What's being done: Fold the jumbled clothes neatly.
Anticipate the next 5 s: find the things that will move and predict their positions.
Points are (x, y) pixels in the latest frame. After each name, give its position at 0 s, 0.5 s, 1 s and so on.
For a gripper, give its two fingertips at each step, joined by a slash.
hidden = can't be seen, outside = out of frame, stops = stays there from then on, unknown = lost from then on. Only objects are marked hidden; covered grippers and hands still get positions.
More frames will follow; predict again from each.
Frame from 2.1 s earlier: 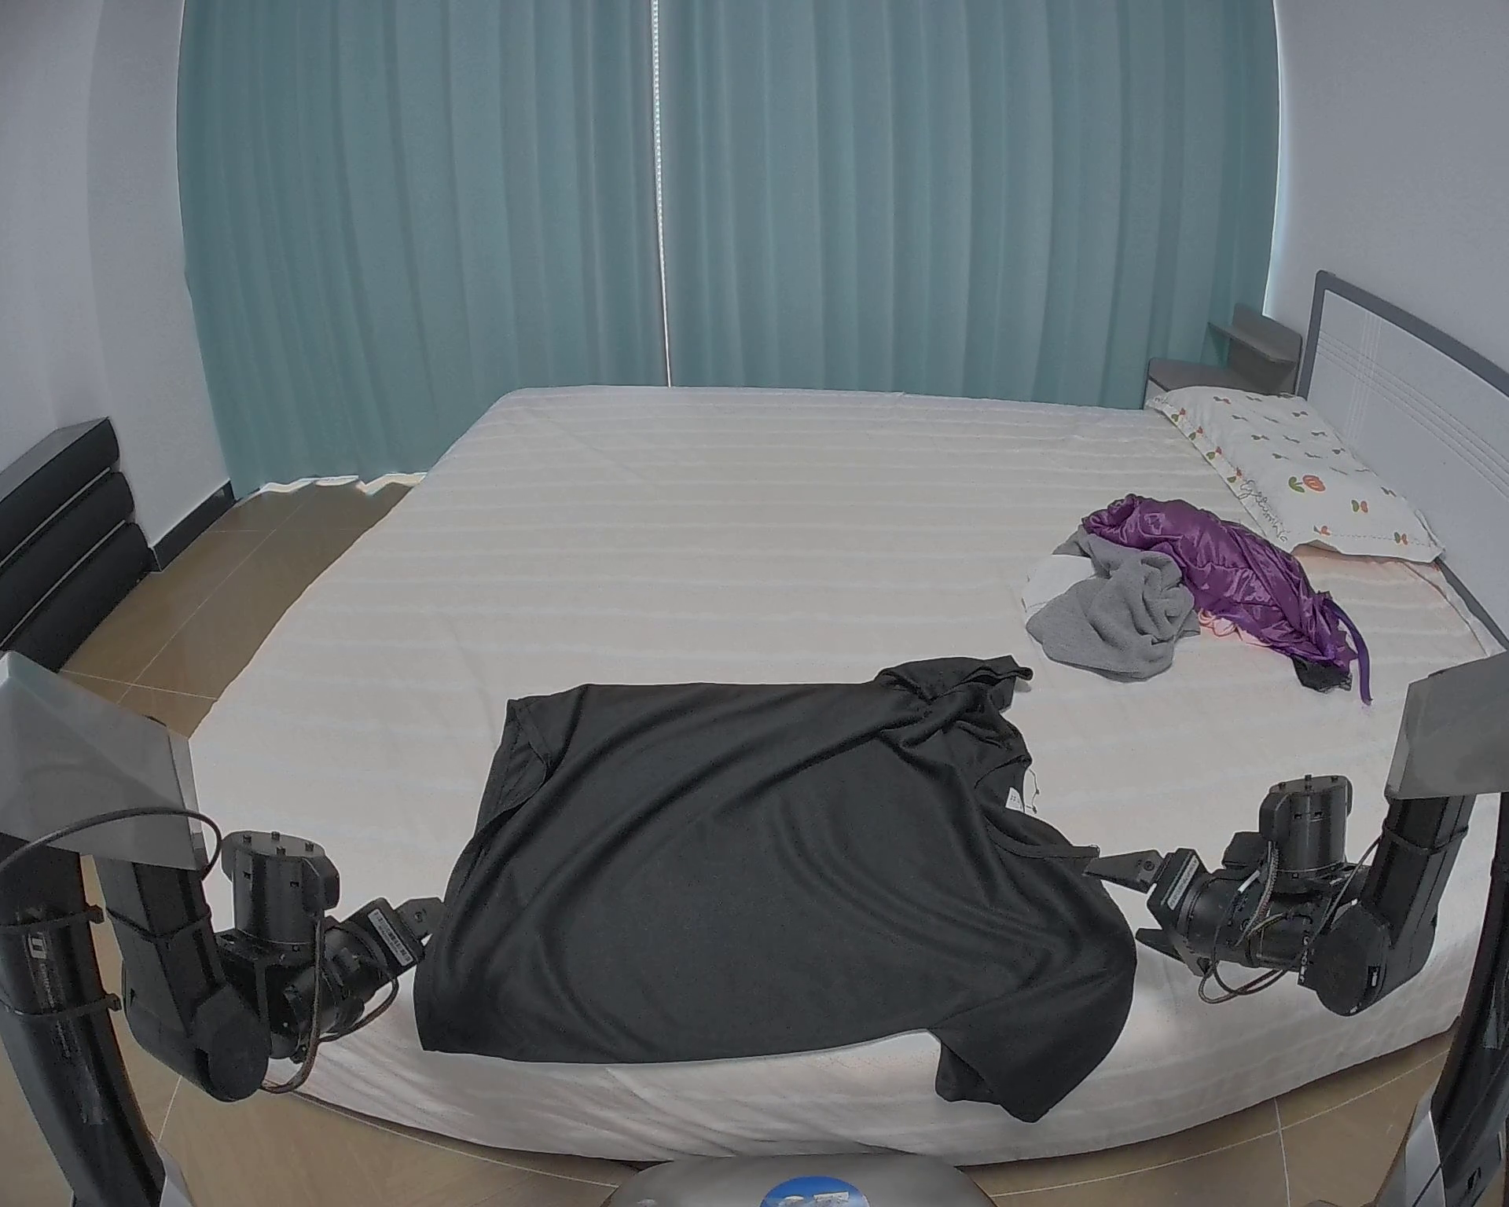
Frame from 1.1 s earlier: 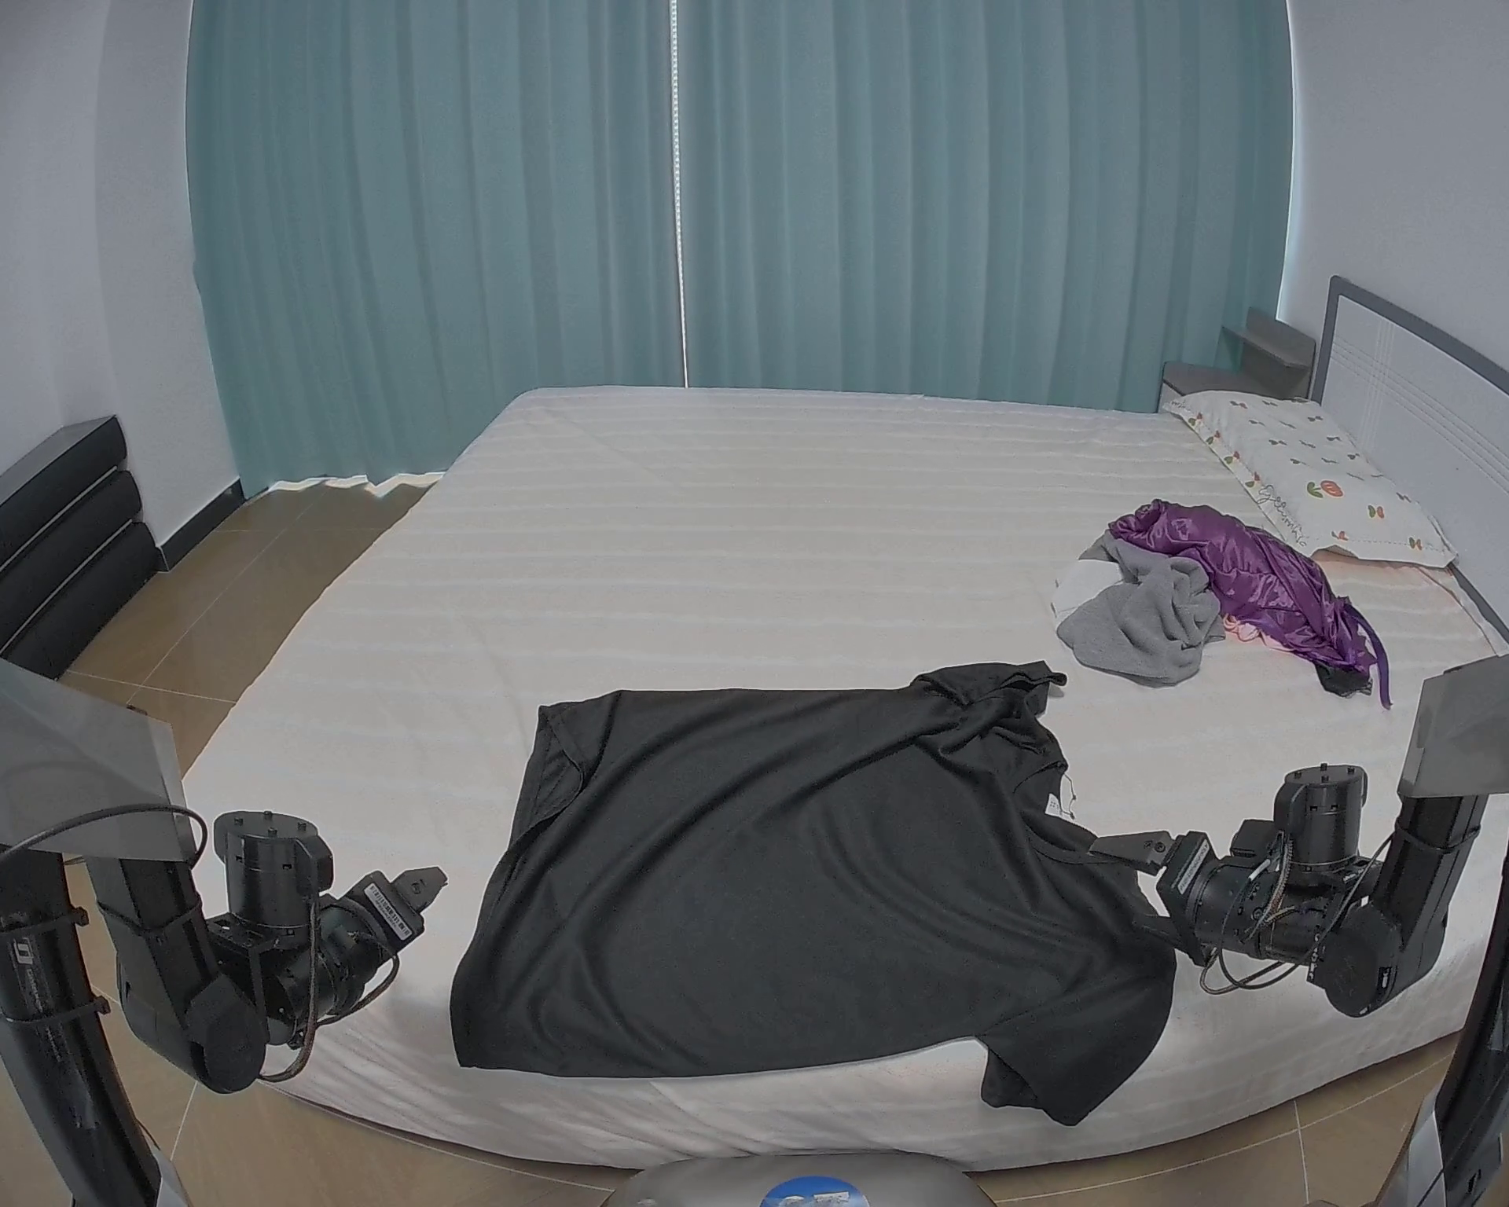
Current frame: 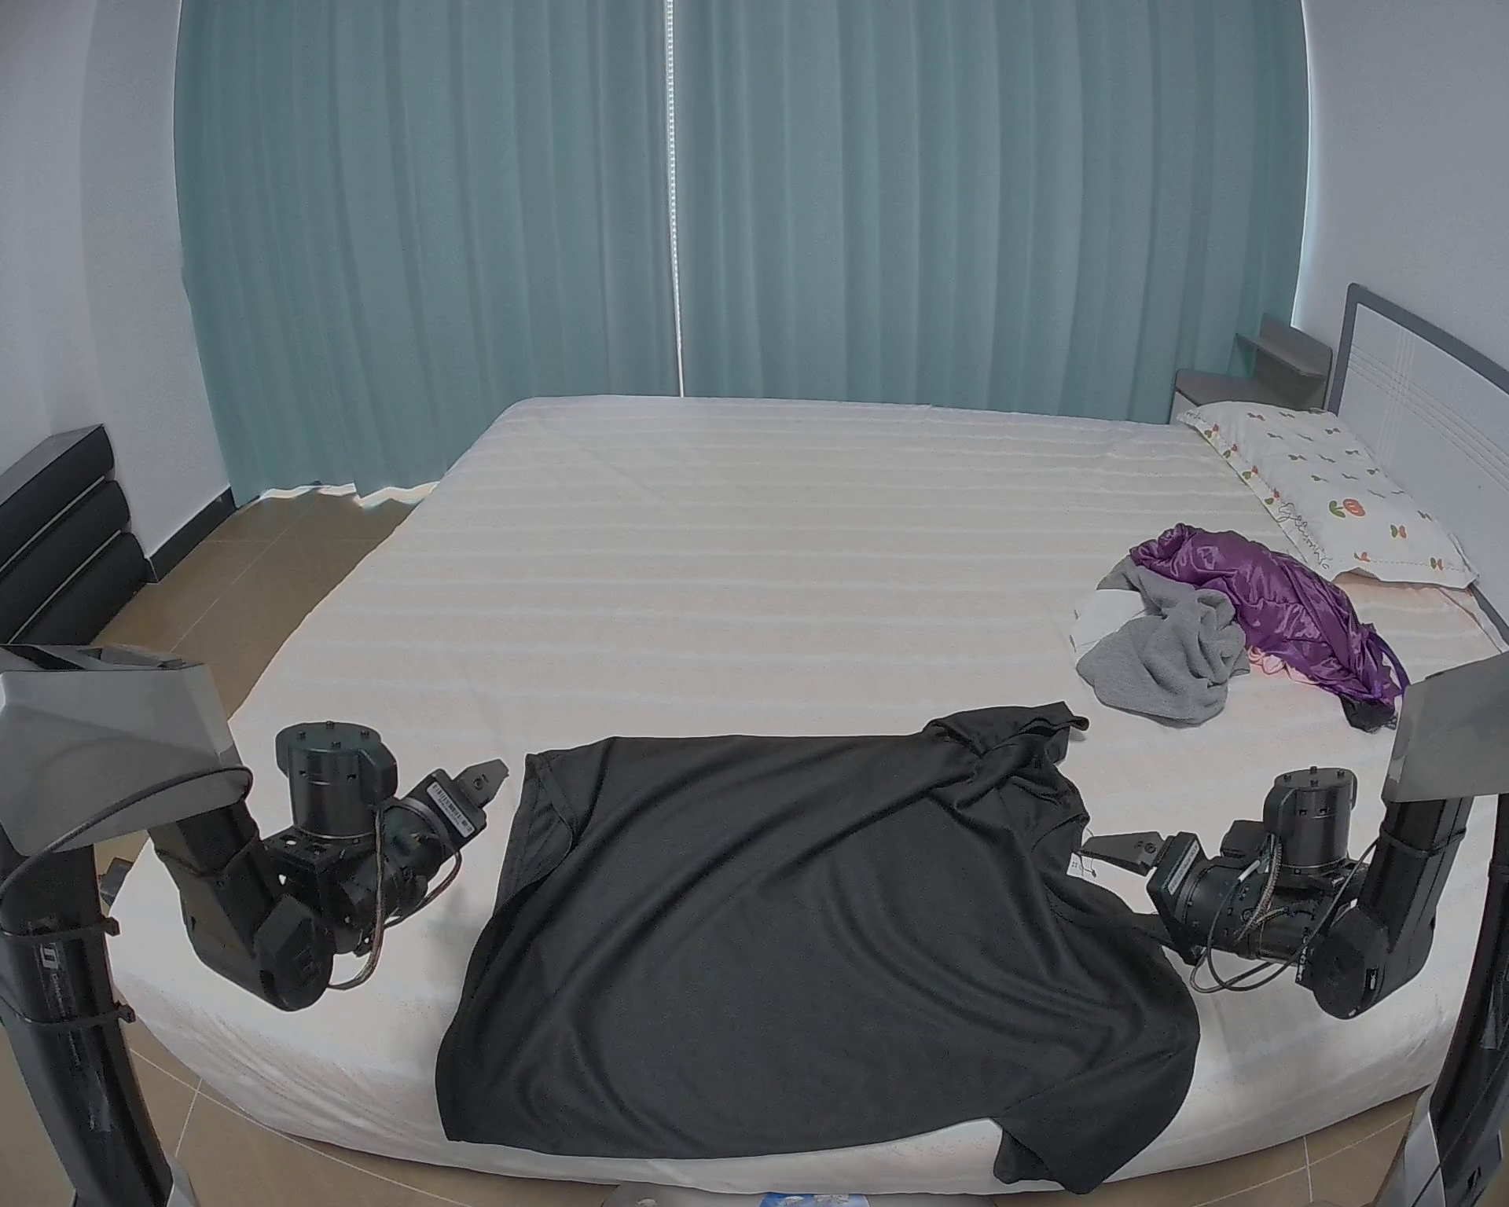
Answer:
robot's left gripper: (424, 830)/(498, 767) (485, 785)/(558, 723) (528, 751)/(599, 691) (577, 785)/(648, 732) (604, 810)/(679, 759) (577, 803)/(651, 753) (523, 754)/(584, 692) (522, 757)/(582, 696) (526, 776)/(592, 724) (540, 733)/(545, 730) (514, 703)/(517, 699)
robot's right gripper: (1087, 849)/(1128, 917) (1084, 851)/(1122, 923) (1083, 859)/(1120, 932) (1073, 869)/(1113, 940) stops

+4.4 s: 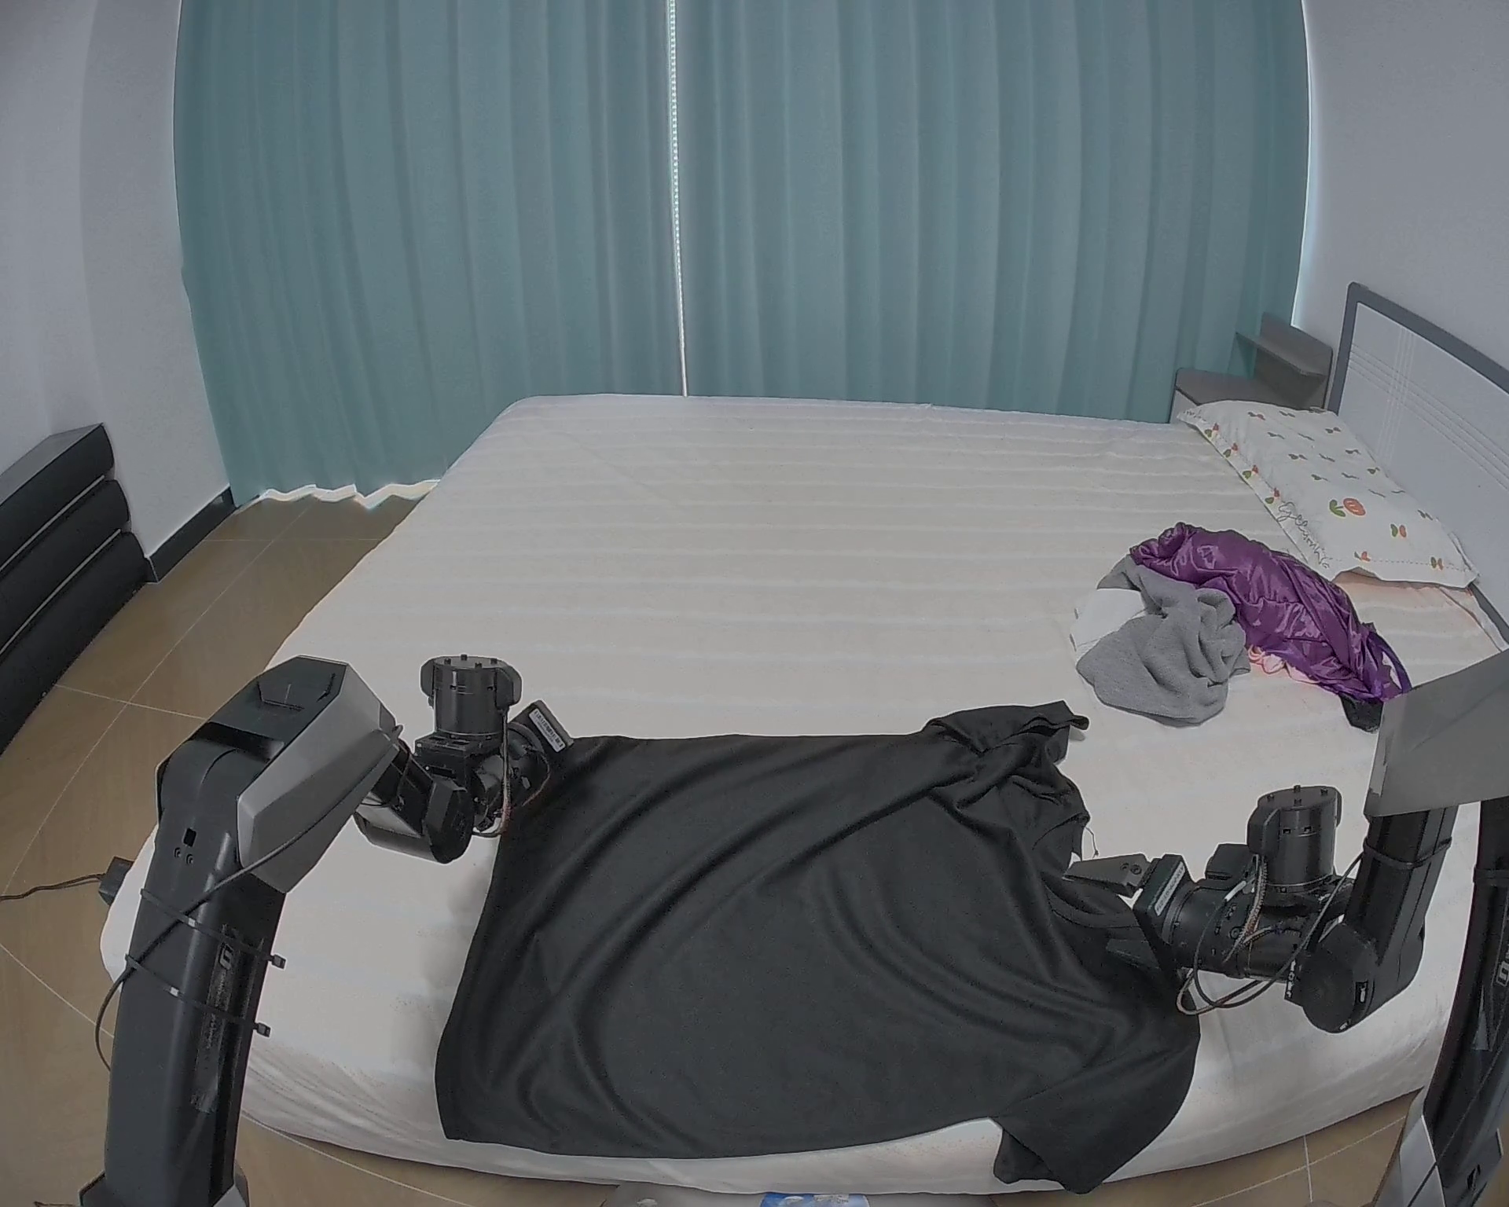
black T-shirt: (818, 950) (814, 944) (810, 938) (805, 933) (800, 928) (795, 924) (801, 902) (807, 879) (806, 889) (806, 900) (806, 903)
robot's left gripper: (536, 741)/(553, 728) (520, 709)/(523, 705) (507, 687)/(510, 684) (479, 646)/(482, 642) (457, 649)/(460, 645) (458, 661)/(462, 657) (459, 662)/(462, 659) (452, 647)/(455, 643) (466, 663)/(469, 660) (457, 695)/(499, 651) (444, 710)/(498, 652)
robot's right gripper: (1071, 874)/(1111, 944) (1071, 874)/(1111, 944) (1073, 853)/(1111, 923) (1060, 765)/(1103, 833) (1011, 704)/(1069, 757) (1004, 726)/(1035, 743) (1046, 675)/(1050, 677) (1072, 601)/(1076, 603) (1063, 645)/(1067, 647) (1054, 675)/(1066, 683) (1058, 636)/(1116, 682)

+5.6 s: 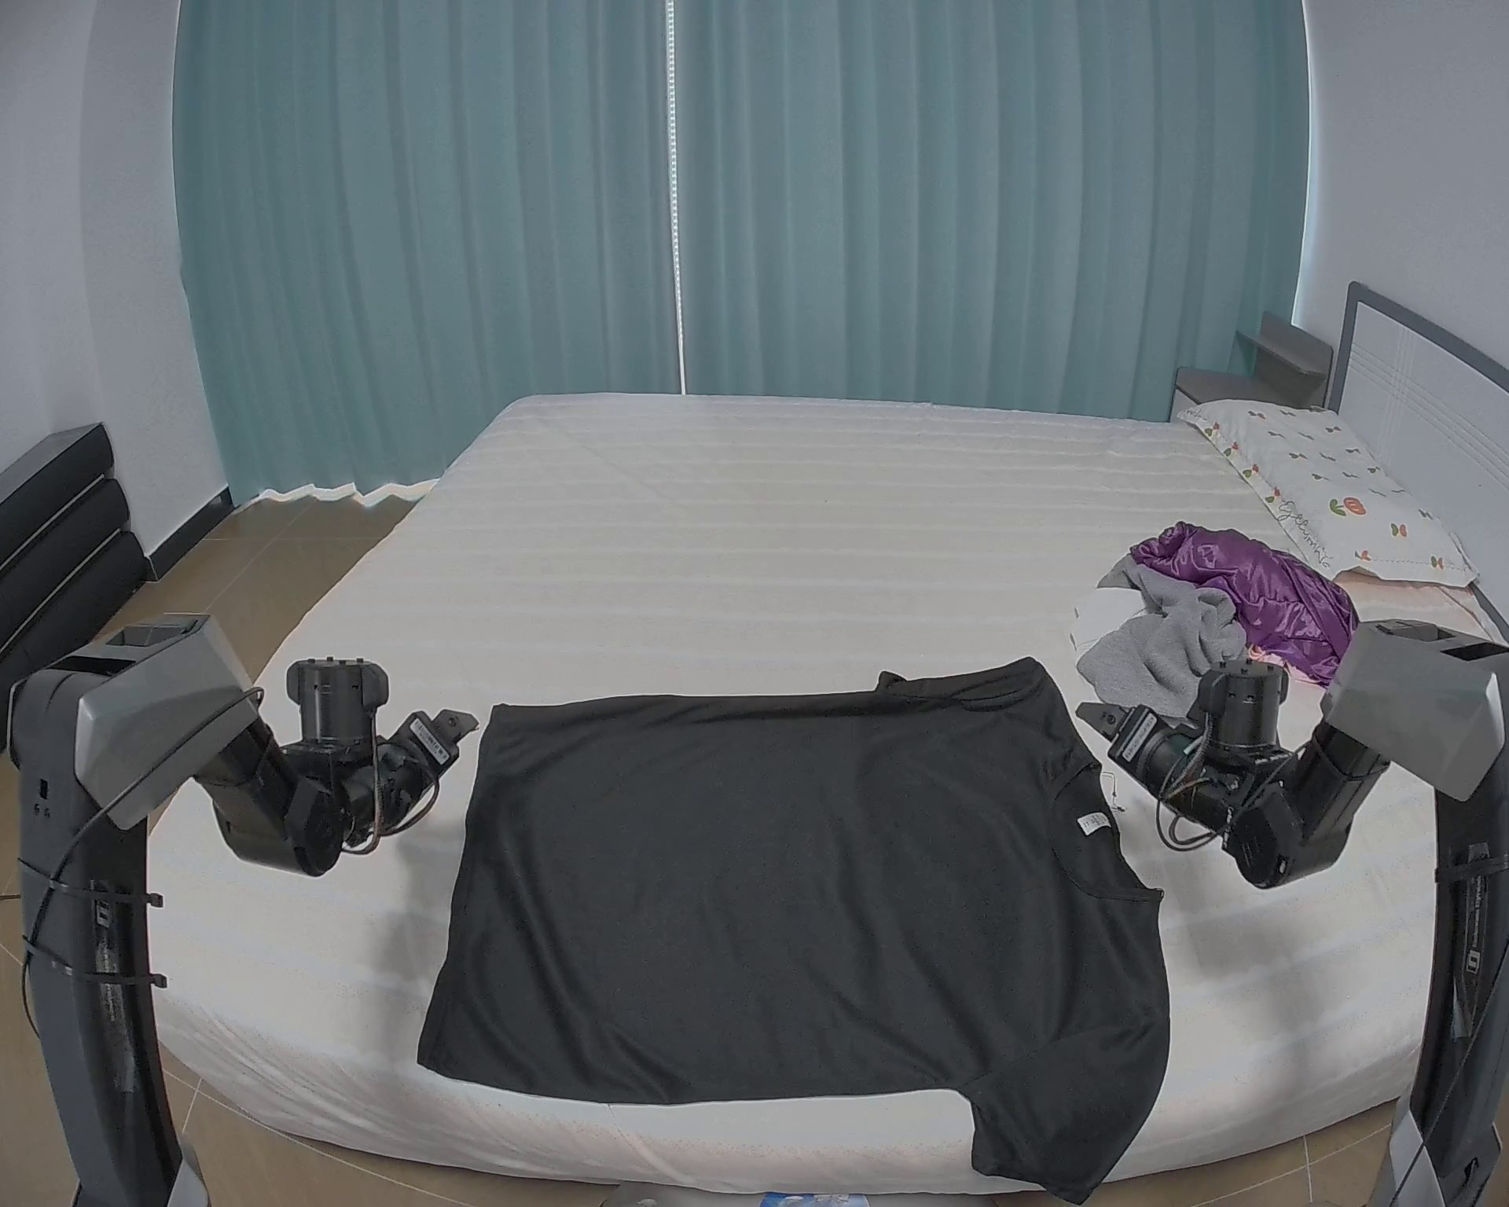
black T-shirt: (806, 903) (806, 903) (804, 893) (804, 844) (804, 839) (776, 843) (771, 848) stops
robot's left gripper: (412, 783)/(471, 719) (403, 913)/(464, 842) (409, 953)/(470, 882) (409, 952)/(469, 879) (417, 945)/(474, 869) (423, 952)/(482, 878) (392, 982)/(469, 931) (397, 989)/(456, 957) (400, 990)/(405, 988) (381, 1001)/(386, 999) (380, 999)/(385, 998)
robot's right gripper: (1084, 713)/(1142, 765) (1091, 850)/(1141, 911) (1075, 925)/(1121, 988) (1073, 933)/(1119, 996) (1072, 935)/(1118, 998) (1071, 936)/(1118, 998) (1072, 936)/(1118, 998) (1072, 935)/(1119, 998) (1072, 937)/(1119, 999) (1072, 950)/(1124, 1006) (1070, 977)/(1134, 1018)

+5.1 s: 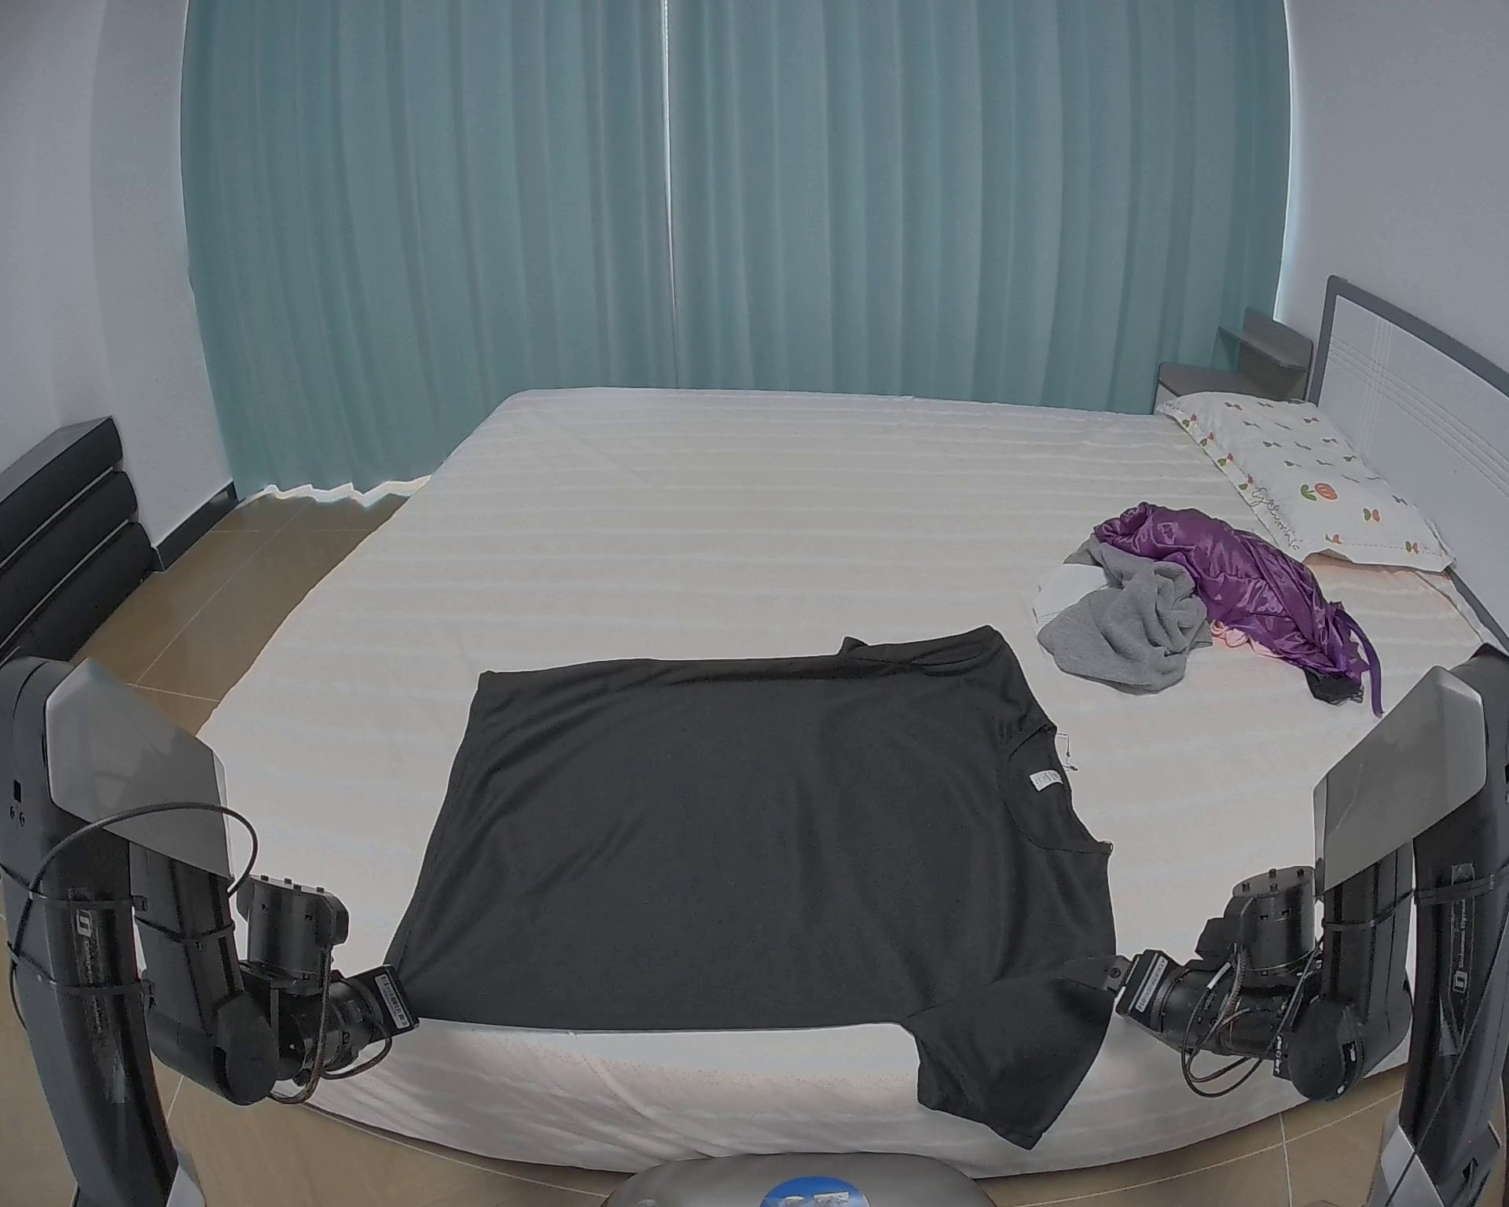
black T-shirt: (766, 851) (766, 851) (771, 851) (777, 859) (780, 864) (780, 865) (780, 865) (785, 866) (804, 872) (820, 901) (820, 933)
robot's left gripper: (381, 999)/(386, 997) (382, 998)/(387, 997) (383, 999)/(388, 997) (385, 1002)/(390, 1000) (385, 1004)/(390, 1002) (391, 1005)/(399, 1003) (352, 998)/(437, 964) (351, 946)/(425, 893) (355, 939)/(426, 883) stops
robot's right gripper: (1068, 971)/(1131, 1013) (1079, 951)/(1114, 974) (1121, 975)/(1124, 977) (1136, 994)/(1139, 996) (1137, 1014)/(1141, 1016) (1129, 1018)/(1141, 1022) (1107, 961)/(1173, 999) (1108, 901)/(1159, 958) stops

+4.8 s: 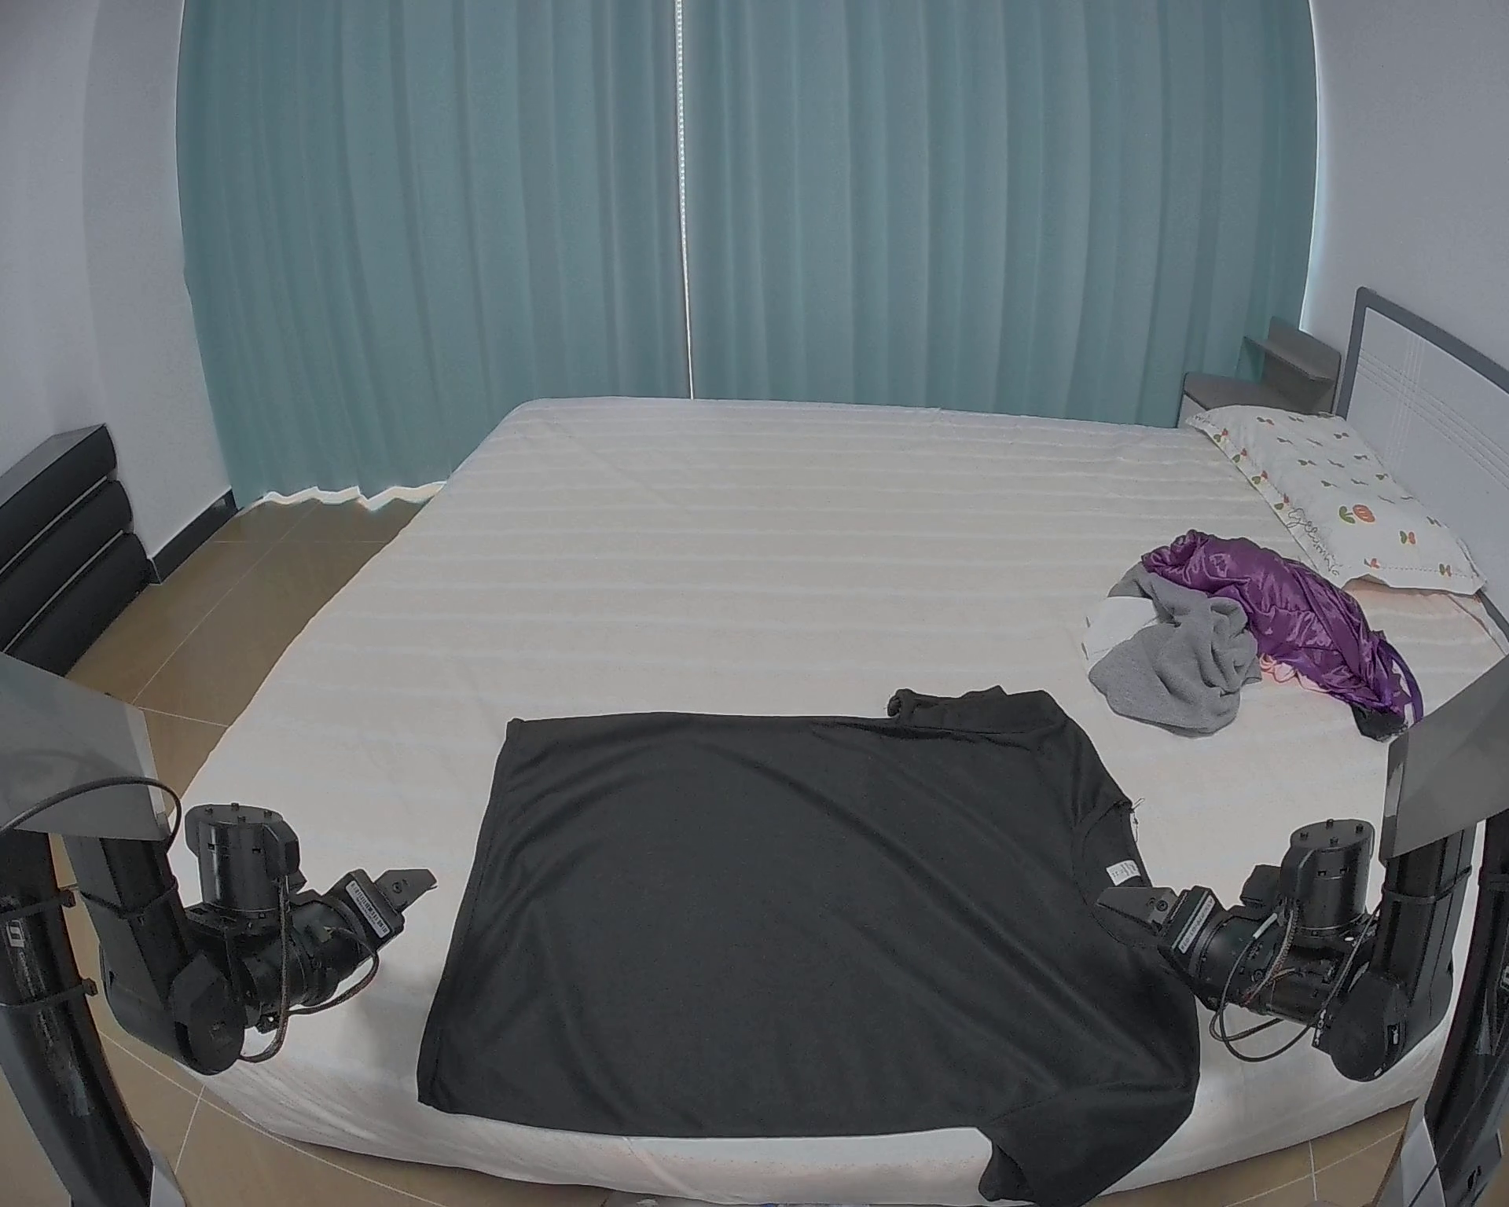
robot's left gripper: (358, 935)/(427, 877) (361, 900)/(428, 839) (401, 761)/(463, 699) (470, 715)/(528, 660) (500, 743)/(560, 696) (498, 739)/(545, 702) (500, 697)/(503, 694) (497, 698)/(502, 695) (470, 736)/(526, 682) (464, 742)/(515, 679) (456, 733)/(504, 666)
robot's right gripper: (1106, 898)/(1157, 957) (1103, 900)/(1150, 961) (1097, 900)/(1140, 965) (1090, 907)/(1132, 974) (1083, 919)/(1126, 985) (1082, 921)/(1126, 986) (1082, 922)/(1126, 987) (1082, 922)/(1126, 987) (1085, 903)/(1127, 969) (1068, 777)/(1118, 834) (1055, 704)/(1118, 744)

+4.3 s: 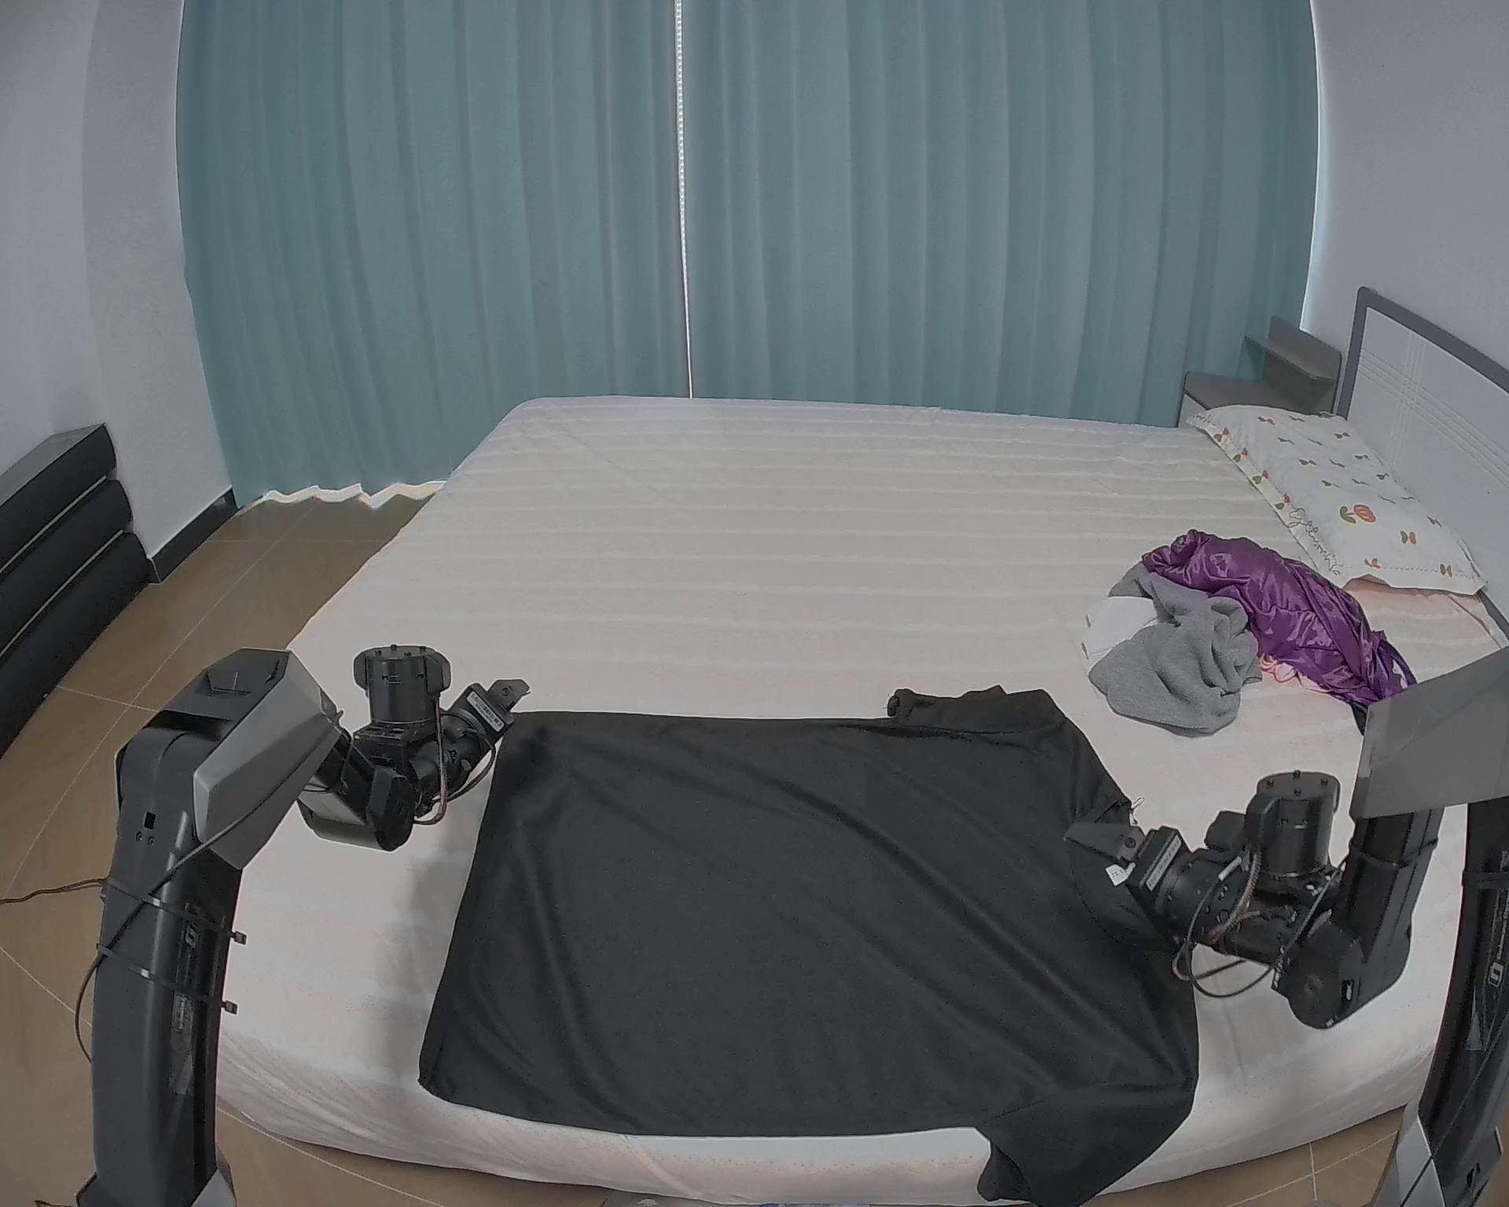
black T-shirt: (820, 931) (820, 931) (820, 931) (821, 931) (824, 929) (827, 927) (830, 925) (832, 924) (832, 910) (832, 896) (832, 882)
robot's left gripper: (467, 747)/(519, 687) (458, 734)/(508, 669) (455, 732)/(504, 666) (457, 733)/(506, 667) (457, 733)/(506, 667) (458, 734)/(507, 668) (458, 734)/(507, 669) (458, 737)/(508, 671) (455, 742)/(505, 675) (437, 779)/(491, 709) (429, 903)/(491, 834)
robot's right gripper: (1075, 836)/(1120, 897) (1061, 716)/(1120, 764) (1043, 710)/(1107, 745) (1072, 727)/(1075, 729) (1082, 711)/(1085, 713) (1091, 706)/(1094, 708) (1097, 699)/(1101, 701) (1101, 696)/(1105, 699) (1081, 690)/(1139, 735) (1094, 757)/(1150, 810) (1104, 880)/(1154, 940)

